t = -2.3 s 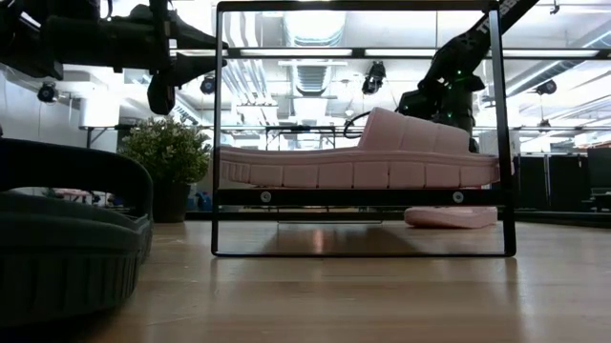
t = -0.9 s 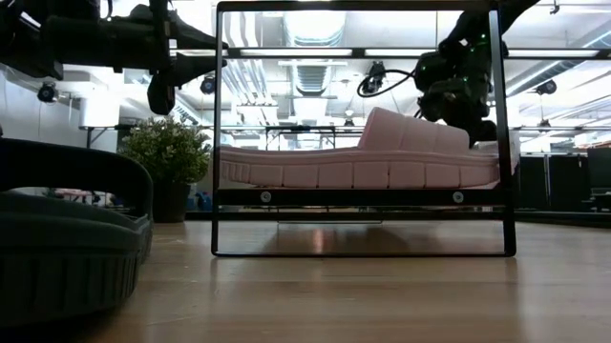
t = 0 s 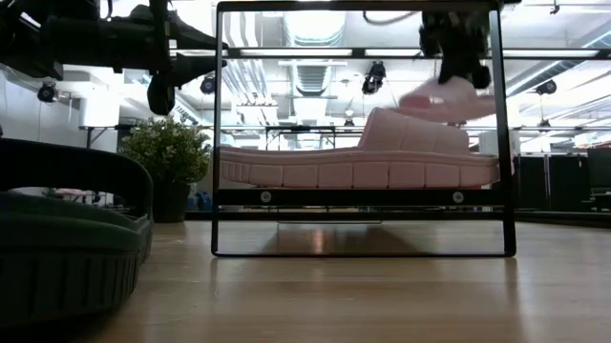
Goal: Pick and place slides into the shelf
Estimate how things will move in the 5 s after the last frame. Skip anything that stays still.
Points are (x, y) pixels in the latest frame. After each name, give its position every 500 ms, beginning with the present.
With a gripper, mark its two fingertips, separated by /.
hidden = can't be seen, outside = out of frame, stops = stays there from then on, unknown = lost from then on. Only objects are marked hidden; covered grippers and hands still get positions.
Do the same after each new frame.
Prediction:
pink slide sandal: (449, 103) (432, 62) (417, 19) (387, 21) (382, 17) (385, 19) (387, 18) (390, 16) (388, 15) (375, 14) (365, 13)
robot's left gripper: (225, 61)/(226, 47) (225, 61)/(226, 47) (228, 48)/(226, 32) (265, 9)/outside (311, 1)/outside (335, 4)/outside (332, 21)/(329, 2) (331, 25)/outside (336, 32)/outside (336, 32)/outside (335, 45)/outside
robot's right gripper: (442, 84)/(442, 84) (438, 40)/(438, 40) outside outside outside outside outside outside outside outside outside

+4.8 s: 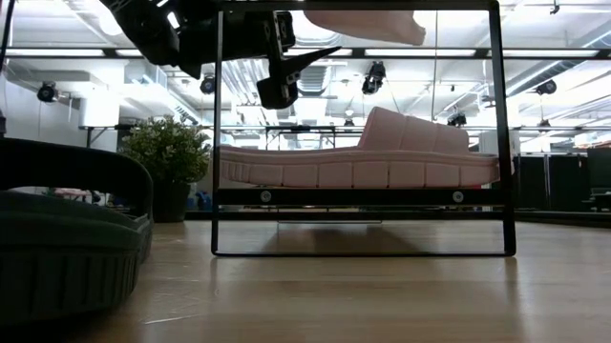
pink slide sandal: (366, 13) (365, 11) (363, 11) (361, 10) (355, 9) (333, 8) hidden hidden hidden hidden hidden
robot's left gripper: (335, 44)/outside (334, 34)/(331, 7) (334, 31)/(334, 27) (336, 28)/(336, 23) (336, 32)/(336, 28) (317, 33)/(318, 30) outside outside outside stops

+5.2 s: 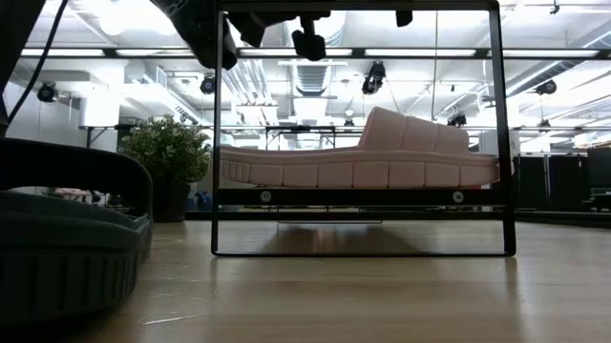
pink slide sandal: hidden hidden hidden hidden hidden (364, 7) (369, 34) (369, 56) (371, 76) (369, 88) (371, 102)
robot's left gripper: outside outside outside outside outside outside outside (252, 5)/outside (247, 10)/outside (243, 13)/outside (243, 14)/outside
robot's right gripper: outside outside outside outside outside (388, 5)/(389, 8) (409, 40)/(409, 44) (410, 68)/(410, 71) (412, 86)/(412, 89) (413, 96)/(413, 100) (416, 110)/(416, 114)

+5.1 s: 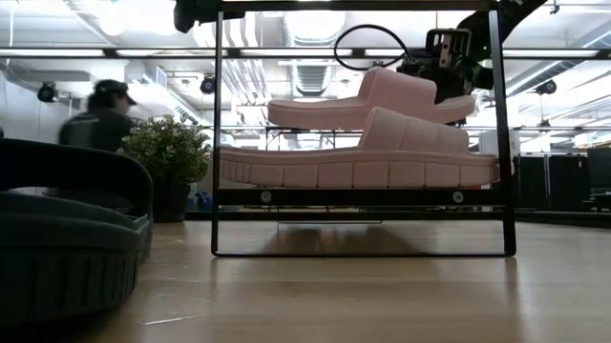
pink slide sandal: (371, 105) (369, 133) (374, 143) (352, 152) (344, 154) (344, 161) (347, 163) (351, 164) (354, 164) (358, 163) (361, 163)
robot's right gripper: (417, 109)/(416, 113) (417, 134)/(417, 138) (422, 145)/(422, 149) (421, 147)/(421, 151) (411, 156)/(411, 160) (416, 171)/(416, 175) (416, 172)/(417, 177) (414, 165)/(416, 192) (412, 166)/(414, 192) (413, 169)/(415, 191) (420, 170)/(422, 190)

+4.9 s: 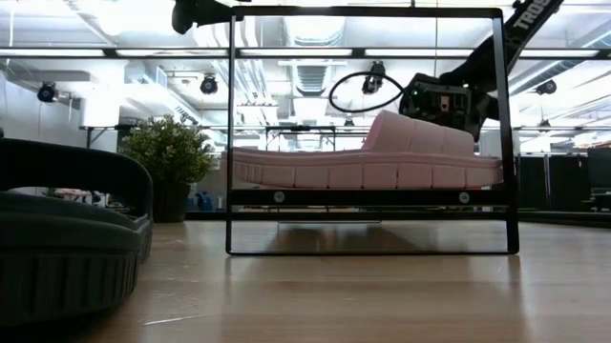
robot's left gripper: (241, 17)/outside (241, 18)/outside (241, 17)/outside (241, 17)/outside (240, 18)/(248, 0) (214, 27)/(218, 7) (174, 61)/(173, 33) (113, 114)/(110, 73) (104, 136)/(99, 92) (29, 151)/(18, 115) (65, 133)/(59, 89)
robot's right gripper: (421, 172)/(423, 192) (423, 160)/(425, 180) (414, 87)/(414, 104) outside outside outside outside outside stops

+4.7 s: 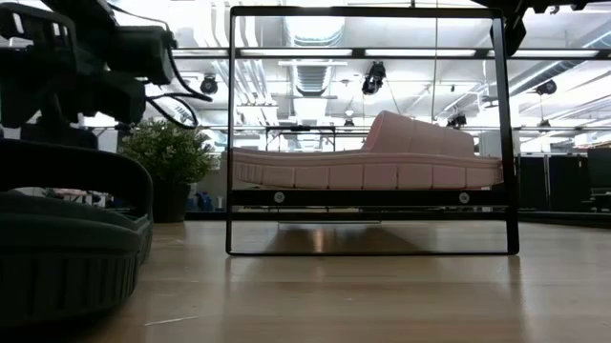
black slide sandal: (65, 234) (65, 234) (65, 234) (65, 234) (65, 234) (65, 234) (65, 236) (63, 240) (52, 208) (46, 118) (50, 35)
robot's left gripper: (25, 159)/(15, 125) (56, 134)/(46, 85) (79, 165)/(74, 116) (76, 185)/(72, 135) (64, 191)/(57, 142) (72, 185)/(64, 132) (38, 207)/(25, 148) (28, 191)/(16, 141) outside outside outside

